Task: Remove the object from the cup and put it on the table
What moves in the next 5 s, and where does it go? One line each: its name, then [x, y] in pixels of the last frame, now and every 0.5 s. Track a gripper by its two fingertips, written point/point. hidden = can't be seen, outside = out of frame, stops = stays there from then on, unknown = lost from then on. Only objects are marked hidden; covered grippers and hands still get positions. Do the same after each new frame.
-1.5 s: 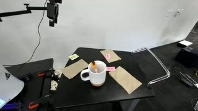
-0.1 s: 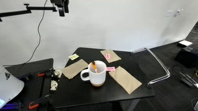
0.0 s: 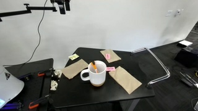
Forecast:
gripper: [64, 14]/[68, 11] [67, 6]/[76, 2] [68, 8]/[85, 2] [73, 23]/[94, 11] [83, 47]/[101, 35] [83, 58]/[100, 48] [83, 58]/[100, 48] [84, 59]/[98, 50] [88, 65]/[98, 58] [92, 68]/[100, 63] [93, 68]/[100, 63]

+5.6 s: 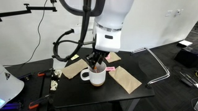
orange and white marker: [97, 71] [97, 71] [97, 71] [97, 70] [97, 63] [96, 54] [94, 45] [92, 39] [90, 43] [89, 47] [88, 51]
gripper: [93, 68]/[99, 64] [92, 69]/[99, 64] [93, 69]/[97, 66] [94, 68]/[96, 67] [96, 62]/[98, 61] [94, 48]/[97, 47] [90, 35]/[92, 33] [88, 35]/[90, 34] [87, 39]/[90, 39] [85, 44]/[87, 44] [85, 48]/[87, 47]

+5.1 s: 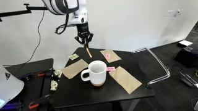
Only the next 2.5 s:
orange and white marker: [88, 51] [91, 55] [92, 57] [92, 58] stops
gripper: [86, 48]/[88, 47] [88, 52]/[90, 51] [86, 53]/[92, 49] [83, 46]/[92, 41] [80, 36]/[89, 32] [78, 31]/[88, 27]

